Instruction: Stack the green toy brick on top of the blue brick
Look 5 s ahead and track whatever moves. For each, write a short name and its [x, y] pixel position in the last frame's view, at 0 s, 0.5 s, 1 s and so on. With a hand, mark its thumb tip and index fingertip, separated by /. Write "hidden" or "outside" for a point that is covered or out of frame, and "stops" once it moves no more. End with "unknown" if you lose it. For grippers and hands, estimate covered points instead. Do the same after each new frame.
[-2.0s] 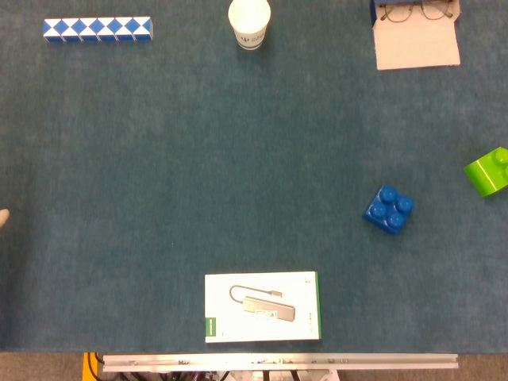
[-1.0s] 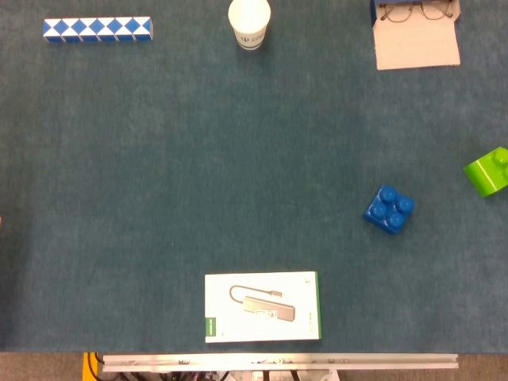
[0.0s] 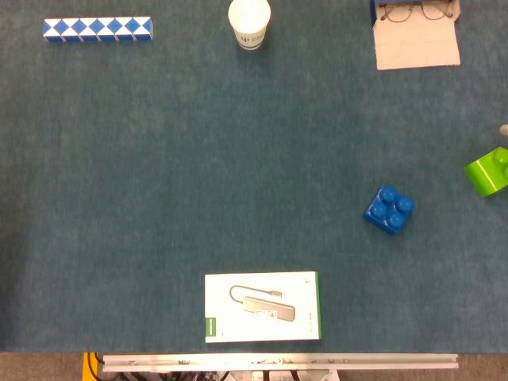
green toy brick: [491, 171] [491, 171] [491, 171] [491, 171] [492, 172] [492, 174] [482, 172] [451, 166] [417, 167] [401, 178] [397, 193]
right robot hand: [506, 190]/[502, 130] [506, 190]/[496, 136] [506, 190]/[491, 137] [506, 190]/[488, 141] [506, 190]/[488, 147] [506, 191]/[489, 150] [499, 189]/[478, 147] [470, 184]/[443, 140] [437, 182]/[403, 142] [423, 190]/[384, 155] [421, 202]/[379, 171]

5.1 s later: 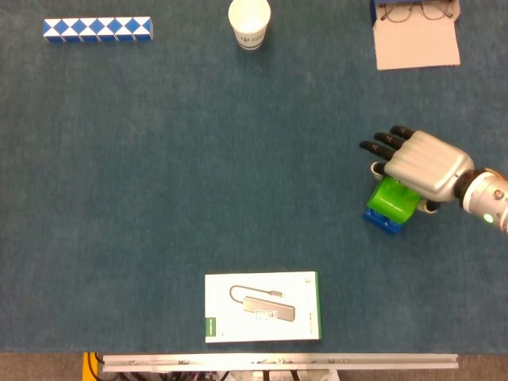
green toy brick: [396, 196] [400, 202] [397, 205] [397, 205] [396, 208] [398, 211] [399, 212] [402, 215] [406, 214] stops
blue toy brick: [389, 210] [389, 210] [389, 210] [389, 210] [390, 212] [392, 214] [394, 215] [398, 217] stops
right robot hand: [421, 205]/[378, 174] [424, 209]/[380, 178] [421, 211]/[378, 181] [420, 212]/[377, 181] [420, 214]/[375, 184] [422, 217]/[376, 187] [424, 220]/[377, 190] [427, 223]/[380, 193] [434, 226]/[370, 186] [441, 224]/[374, 173] [468, 207]/[423, 149]

